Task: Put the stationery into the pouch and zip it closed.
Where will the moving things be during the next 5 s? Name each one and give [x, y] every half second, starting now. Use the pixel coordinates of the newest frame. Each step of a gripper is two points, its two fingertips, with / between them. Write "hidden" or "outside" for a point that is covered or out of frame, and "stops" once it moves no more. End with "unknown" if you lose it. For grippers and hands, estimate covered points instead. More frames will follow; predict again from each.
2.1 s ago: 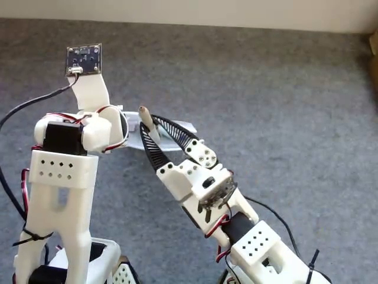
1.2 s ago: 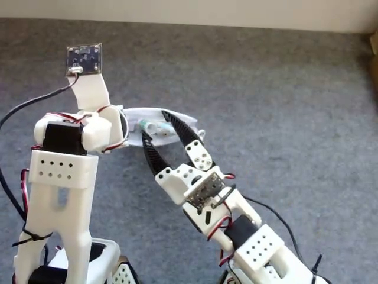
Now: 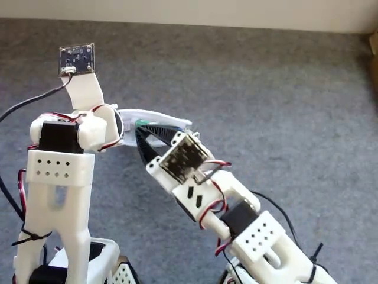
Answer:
translucent zipper pouch: [152, 130] [151, 130] [151, 130] [151, 130] [151, 130] [151, 131] [151, 131] [151, 131] [148, 129] [165, 129] [207, 134]
beige pen: hidden hidden [155, 130] [155, 131] [155, 131] [155, 132] [155, 132] [155, 132] [152, 131] [164, 135] [186, 142]
pastel mint and pink pen: hidden hidden hidden [157, 124] [157, 124] [157, 124] [157, 124] [157, 124] [155, 124] [170, 130] [194, 140]
blue pen: [168, 128] hidden hidden hidden hidden hidden hidden hidden hidden hidden [187, 150]
small pale eraser: [127, 125] [129, 123] [131, 122] [131, 123] [131, 123] [131, 123] [131, 124] [131, 124] [131, 118] [131, 115] hidden
left gripper: [115, 125]/[117, 129] [115, 125]/[117, 129] [115, 125]/[117, 129] [113, 125]/[116, 129] [113, 125]/[116, 129] [113, 126]/[116, 130] [113, 126]/[116, 130] [114, 126]/[116, 130] [112, 118]/[115, 122] [142, 115]/[146, 119] [202, 115]/[213, 130]
right gripper: [136, 128]/[139, 125] [140, 130]/[147, 121] [150, 130]/[162, 117] [179, 131]/[198, 115] [179, 138]/[206, 121] [180, 146]/[215, 128] [180, 149]/[218, 130] [179, 150]/[197, 135] [180, 163]/[190, 153] [182, 179]/[187, 172] [183, 191]/[188, 185]

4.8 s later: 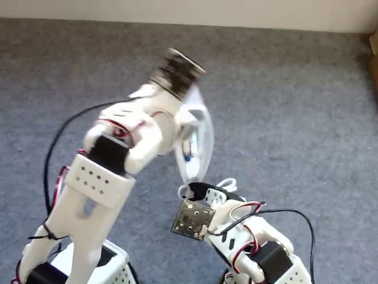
translucent zipper pouch: [193, 133] [228, 135] [235, 140] [242, 134] [243, 132] [243, 131] [243, 128] [243, 125] [241, 121] [241, 123] [244, 126]
beige pen: [186, 142] hidden [209, 132] [212, 127] stops
pastel mint and pink pen: [194, 140] hidden [216, 130] [219, 127] stops
blue pen: [187, 150] hidden [204, 138] [207, 132] [208, 131] [208, 131] [207, 130] [206, 129] hidden hidden hidden
left gripper: [188, 118]/[193, 122] [223, 110]/[243, 142] [168, 103]/[201, 135] [175, 128]/[197, 155] [195, 141]/[209, 164] [208, 140]/[217, 160] [213, 138]/[218, 154] [214, 138]/[216, 145] [212, 135]/[215, 142] [210, 133]/[217, 144] [214, 131]/[232, 150]
right gripper: [183, 191]/[188, 185] [183, 191]/[188, 185] [192, 183]/[198, 175] [207, 168]/[213, 161] [213, 166]/[220, 159] [213, 165]/[220, 158] [214, 165]/[221, 158] [232, 152]/[241, 147] [255, 138]/[267, 133] [254, 138]/[266, 133] [252, 139]/[264, 133]

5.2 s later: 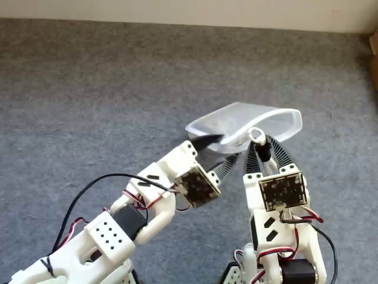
translucent zipper pouch: [244, 127] [242, 125] [215, 136] [202, 137] [139, 131] [124, 148] [147, 182] [150, 191] stops
beige pen: [213, 125] [213, 128] hidden hidden hidden hidden [154, 193] stops
green glue stick: [226, 122] [225, 124] hidden hidden hidden hidden [124, 188] stops
pastel mint and pink pen: [219, 124] [219, 126] hidden hidden hidden hidden [146, 183] stops
left gripper: [225, 135]/[241, 153] [229, 141]/[232, 150] [192, 148]/[196, 155] [171, 146]/[177, 153] [133, 123]/[139, 130] [134, 127]/[149, 137] [156, 141]/[172, 150] [144, 146]/[152, 150] [128, 153]/[132, 154] [119, 163]/[122, 164] [109, 173]/[113, 174]
right gripper: [252, 140]/[265, 134] [256, 138]/[269, 133] [268, 130]/[281, 125] [269, 128]/[284, 122] [277, 128]/[314, 128] [274, 128]/[324, 129] [267, 128]/[313, 127] [257, 145]/[279, 144] [246, 164]/[251, 163] [241, 178]/[245, 177] [235, 191]/[240, 191]

